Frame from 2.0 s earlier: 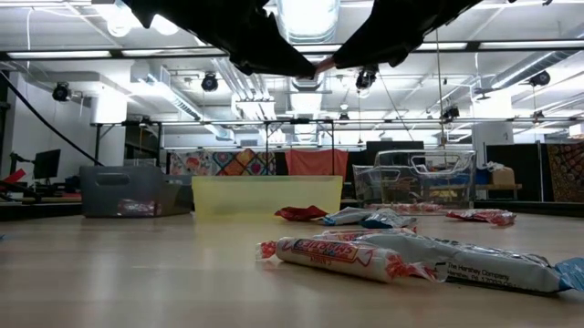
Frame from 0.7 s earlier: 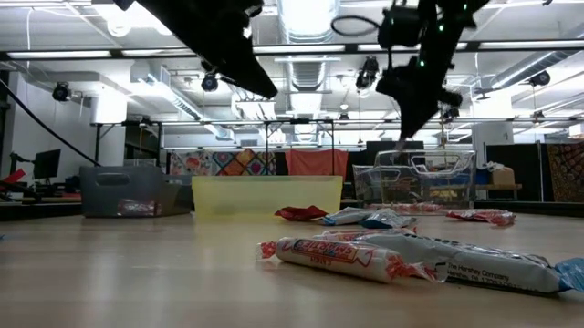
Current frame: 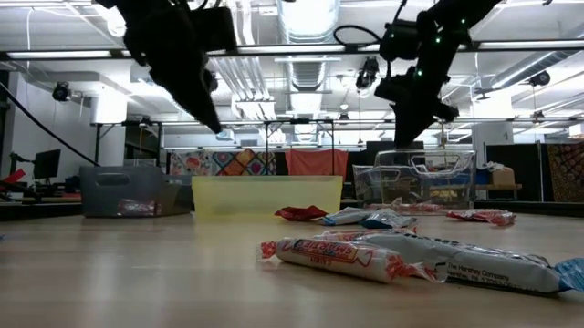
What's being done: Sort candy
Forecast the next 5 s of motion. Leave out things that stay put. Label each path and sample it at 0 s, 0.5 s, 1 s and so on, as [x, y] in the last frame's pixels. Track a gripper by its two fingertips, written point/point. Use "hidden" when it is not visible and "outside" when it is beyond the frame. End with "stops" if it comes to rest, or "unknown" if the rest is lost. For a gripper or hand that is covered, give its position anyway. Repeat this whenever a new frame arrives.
robot's left gripper: [217, 129]/[213, 125] [102, 136]/[86, 118] outside outside outside outside outside outside outside outside [90, 35]/[90, 35]
robot's right gripper: [398, 143]/[403, 145] [373, 111]/[376, 115] [364, 101]/[367, 104] [362, 99]/[365, 102] [366, 106]/[369, 108] [368, 110]/[371, 113] [368, 110]/[371, 112] [365, 108]/[368, 111] [364, 106]/[367, 109] [363, 105]/[366, 108] [351, 95]/[352, 98]

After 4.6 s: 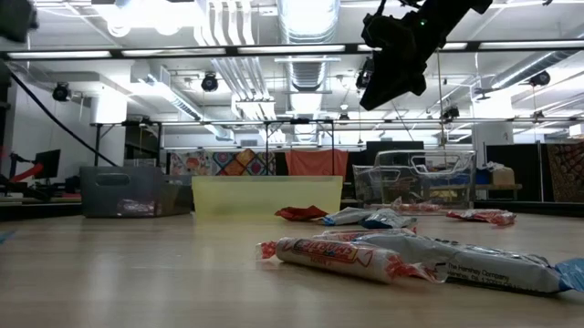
red wrapped candy: hidden hidden [201, 15] [173, 81] [144, 147] [126, 190] [125, 199] [124, 206] stops
robot's left gripper: outside outside outside [160, 126]/[160, 126] [133, 162]/[133, 163] [128, 158]/[130, 162] [204, 84]/[205, 80] [217, 64]/[218, 61] [217, 66]/[218, 63] [217, 67]/[218, 64] [225, 82]/[226, 80]
robot's right gripper: [363, 105]/[366, 108] [345, 84]/[345, 88] [340, 44]/[336, 50] [344, 50]/[341, 56] [344, 51]/[340, 57] [345, 52]/[342, 60] [367, 85]/[365, 92] [385, 158]/[381, 158] [364, 195]/[361, 192] [363, 218]/[359, 212] [358, 224]/[358, 223]

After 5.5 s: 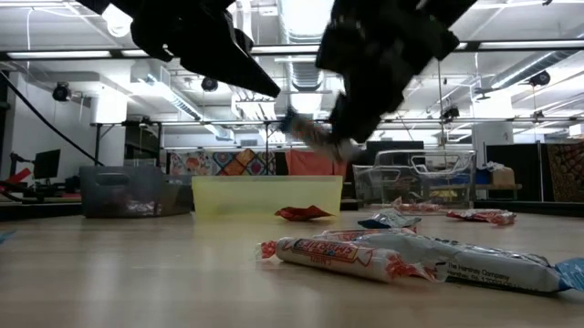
white and blue Hershey's bar: [317, 136] [297, 105] [284, 116] [277, 100] [276, 100] [280, 116] hidden hidden hidden hidden hidden
robot's left gripper: [275, 91]/[272, 90] [279, 90]/[277, 89] [261, 111]/[261, 111] [260, 92]/[260, 92] [262, 89]/[263, 88] [256, 104]/[258, 104] [252, 131]/[256, 131] [169, 174]/[173, 170] outside/[5, 191] outside outside
robot's right gripper: [328, 143]/[328, 144] [302, 101]/[301, 102] [300, 75]/[297, 91] [285, 106]/[284, 114] [280, 102]/[280, 103] [281, 107]/[281, 107] [298, 164]/[298, 164] [300, 178]/[306, 178] [290, 141]/[296, 144] [284, 131]/[289, 134] [285, 131]/[289, 134]

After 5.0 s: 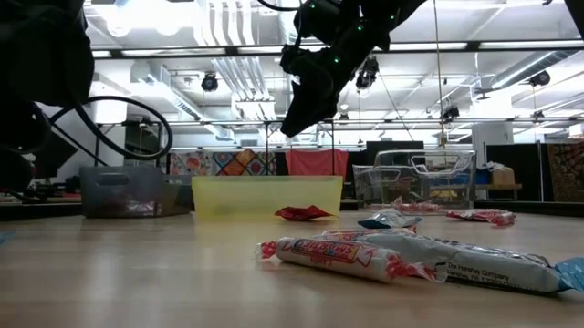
white and blue Hershey's bar: hidden hidden [22, 230] [22, 230] [22, 230] [54, 217] [140, 178] [211, 185] [225, 221] [225, 221] [240, 220]
robot's left gripper: outside [3, 200]/[5, 201] [34, 190]/[19, 195] [34, 199]/outside [36, 226]/outside [33, 226]/[32, 226] [151, 170]/[151, 170] [219, 129]/[219, 129] [211, 152]/[211, 152] [210, 178]/[213, 179] [214, 221]/[233, 228]
robot's right gripper: [285, 131]/[289, 134] [290, 135]/[294, 138] [294, 138]/[298, 141] [297, 140]/[300, 143] [303, 143]/[305, 146] [328, 151]/[325, 155] [275, 137]/[278, 149] [242, 106]/[252, 123] [264, 148]/[268, 154] [276, 171]/[278, 172] [287, 141]/[288, 146]

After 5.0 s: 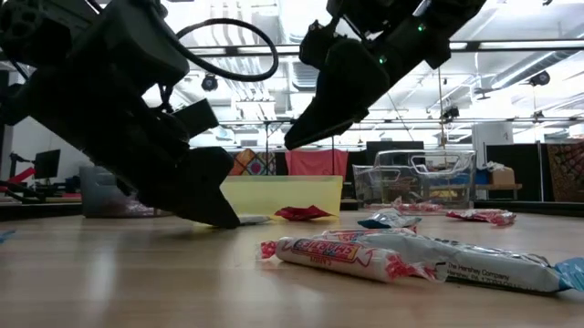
white and blue Hershey's bar: [240, 220] [245, 216] [247, 183] [250, 151] [241, 169] [226, 204] [218, 212] stops
Smarties candy roll: [488, 217] [488, 217] [488, 217] [488, 217] [488, 217] [488, 217] [488, 217] [488, 217] [481, 209] [464, 188] [447, 168]
robot's left gripper: [214, 221]/[233, 228] [223, 221]/[225, 222] [219, 177]/[219, 177] [238, 138]/[238, 138] [227, 166]/[227, 166] [231, 172]/[230, 172] [244, 149]/[244, 146] [273, 92]/[270, 85] [249, 18]/[246, 7] [240, 4]/outside [244, 38]/[243, 29]
robot's right gripper: [287, 141]/[288, 146] [288, 139]/[288, 144] [313, 117]/[310, 125] [363, 90]/[357, 101] [380, 99]/[375, 110] [425, 125]/[419, 134] [486, 145]/[471, 149] [527, 190]/[503, 189] [517, 211]/[492, 208] [522, 233]/[507, 230] [485, 208]/[483, 207]

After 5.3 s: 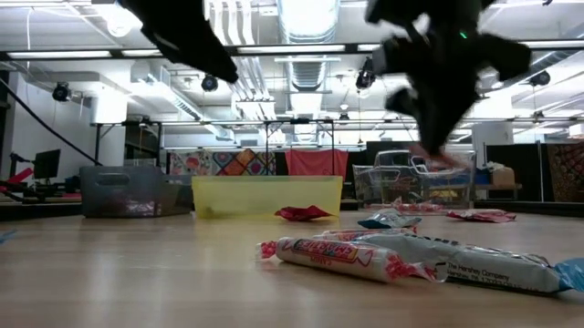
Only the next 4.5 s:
Smarties candy roll: [436, 156] [388, 126] [382, 144] [388, 175] [390, 194] [390, 206] stops
white and blue Hershey's bar: [2, 237] [2, 237] [2, 237] [2, 237] [2, 237] [2, 237] [3, 237] [3, 220] [95, 142] [189, 74]
robot's left gripper: [234, 77]/[233, 72] [213, 97]/[213, 93] [193, 109]/[193, 106] [145, 122]/[139, 113] [38, 113]/outside outside outside outside [43, 136]/[42, 136] [220, 101]/[220, 101]
robot's right gripper: [430, 155]/[428, 156] [365, 109]/[365, 109] [392, 164]/[393, 164] [385, 172]/[390, 175] [377, 137]/[384, 143] [372, 97]/[376, 105] [371, 89]/[374, 98] [372, 85]/[374, 94] [378, 84]/[377, 94] [407, 106]/[403, 116]

